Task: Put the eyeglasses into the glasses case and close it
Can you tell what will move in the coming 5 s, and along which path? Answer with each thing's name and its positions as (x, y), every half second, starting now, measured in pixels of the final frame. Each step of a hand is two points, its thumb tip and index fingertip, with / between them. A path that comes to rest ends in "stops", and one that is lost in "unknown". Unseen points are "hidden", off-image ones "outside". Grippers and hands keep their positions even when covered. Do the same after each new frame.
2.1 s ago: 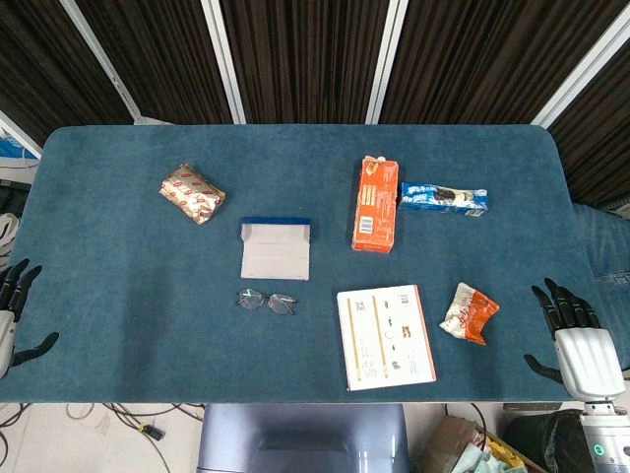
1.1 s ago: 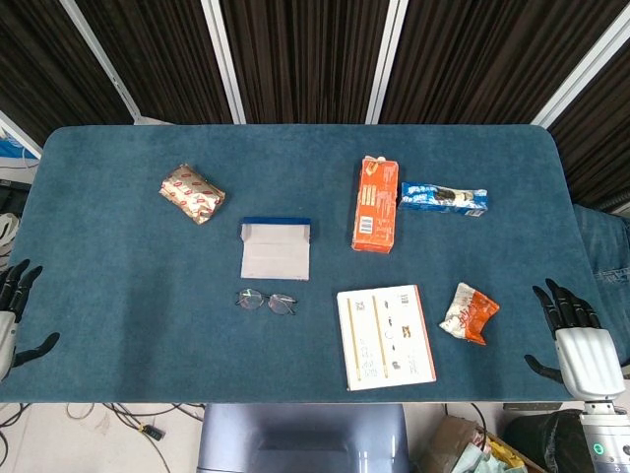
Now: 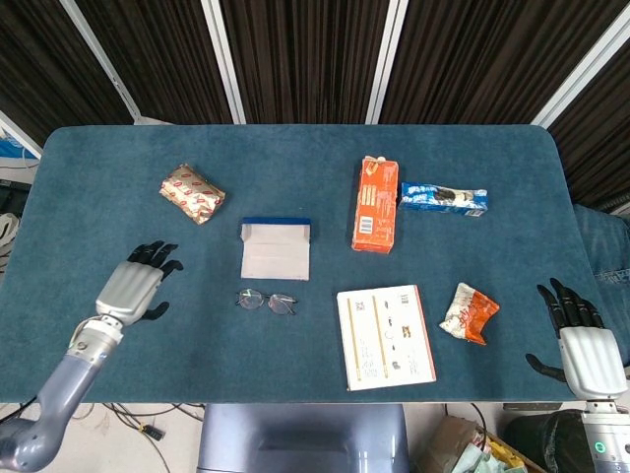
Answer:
thin-framed eyeglasses: (266, 302) (266, 302) (266, 302) (266, 302) (266, 302) (266, 301) (265, 300) (265, 299) (266, 296) (266, 288) (269, 272)
left robot hand: (166, 305)/(182, 268) (237, 297)/(245, 277) (261, 300)/(264, 288) (266, 304)/(270, 295) (268, 304)/(271, 296) (267, 302)/(270, 296) (266, 301)/(268, 295) (266, 300)/(268, 294) (265, 297)/(268, 292) (265, 290)/(268, 283) (268, 274)/(272, 267)

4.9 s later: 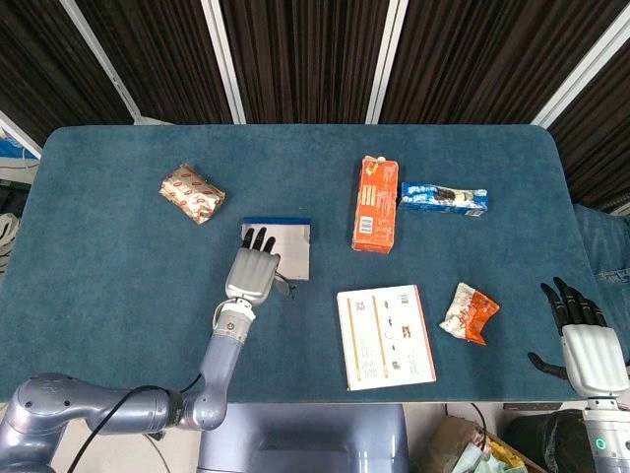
thin-framed eyeglasses: (269, 275) (272, 261) (273, 252) (274, 248) (274, 242) (273, 239) (277, 237) stops
left robot hand: (268, 277)/(272, 270) (271, 263)/(274, 256) (272, 254)/(275, 247) (273, 250)/(276, 243) (273, 244)/(276, 237) (272, 241)/(275, 235) (272, 244)/(277, 216) (271, 243)/(278, 206) (265, 240)/(275, 199) (253, 249)/(265, 207) (256, 260)/(271, 226)

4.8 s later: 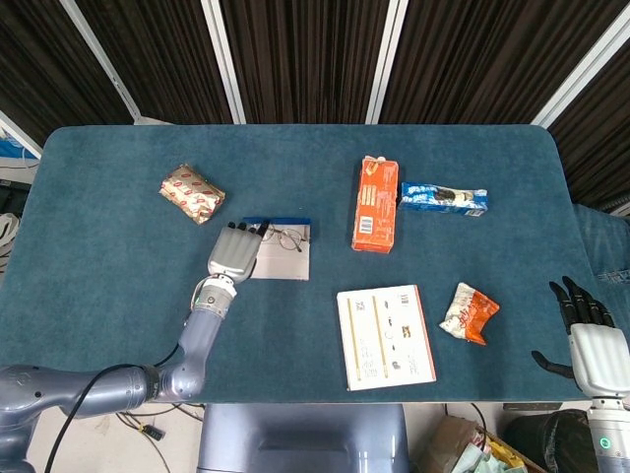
left robot hand: (254, 259)/(267, 222) (259, 262)/(277, 232) (257, 262)/(274, 231) (259, 263)/(275, 231) (259, 262)/(273, 230) (258, 262)/(272, 231) (260, 263)/(275, 233) (263, 262)/(277, 232) (265, 261)/(279, 231) stops

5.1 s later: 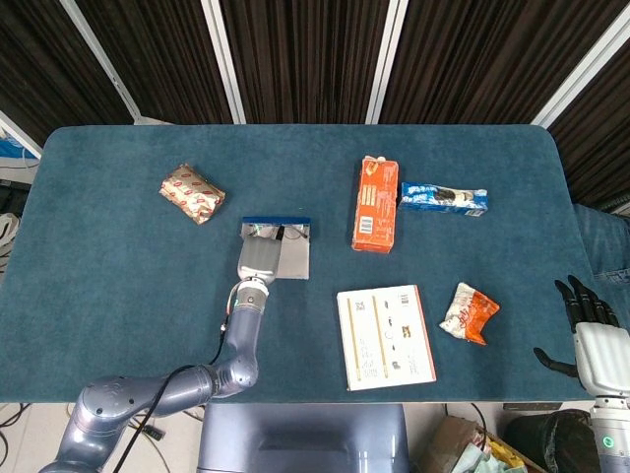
left robot hand: (269, 258)/(282, 227) (260, 264)/(276, 231) (250, 272)/(266, 239) (248, 279)/(262, 248) (259, 280)/(272, 252) (262, 280)/(274, 253) (261, 279)/(273, 253) (261, 278)/(273, 252) (262, 277)/(273, 250) (263, 272)/(274, 247) (264, 264)/(275, 239)

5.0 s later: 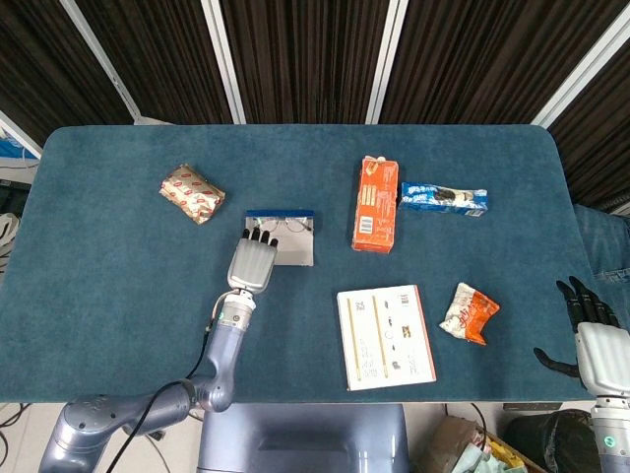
thin-framed eyeglasses: (282, 225) (283, 224) (283, 224) (283, 224) (281, 226) (267, 242) (257, 257) (267, 255) (269, 252) hidden hidden
blue glasses case: (280, 237) (281, 229) (281, 229) (280, 229) (277, 232) (264, 245) (254, 259) (264, 256) stops
left robot hand: (264, 264)/(275, 239) (259, 248)/(268, 222) (255, 246)/(263, 223) (255, 249)/(263, 229) (251, 251)/(259, 232) (235, 261)/(241, 243) (224, 271)/(229, 250) (234, 261)/(239, 242) (234, 248)/(238, 228) (237, 244)/(242, 220) (234, 242)/(239, 204)

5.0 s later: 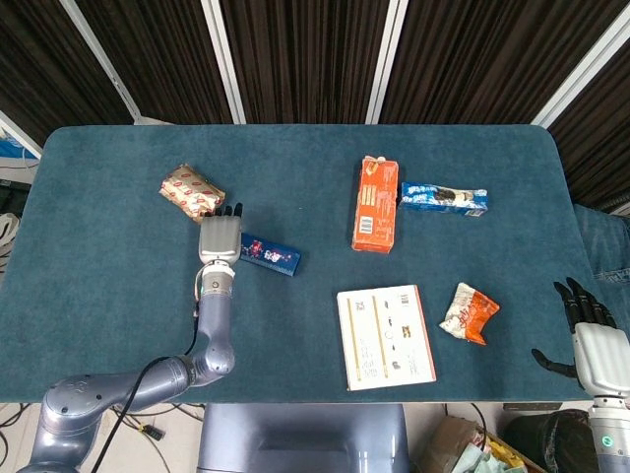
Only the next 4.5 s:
left robot hand: (234, 242)/(239, 204) (247, 260)/(259, 209) (247, 274)/(265, 223) (253, 270)/(274, 227) (256, 266)/(275, 229) (255, 265)/(272, 228) (252, 264)/(271, 228) (252, 264)/(270, 228) (250, 267)/(271, 223) (196, 266)/(210, 213)

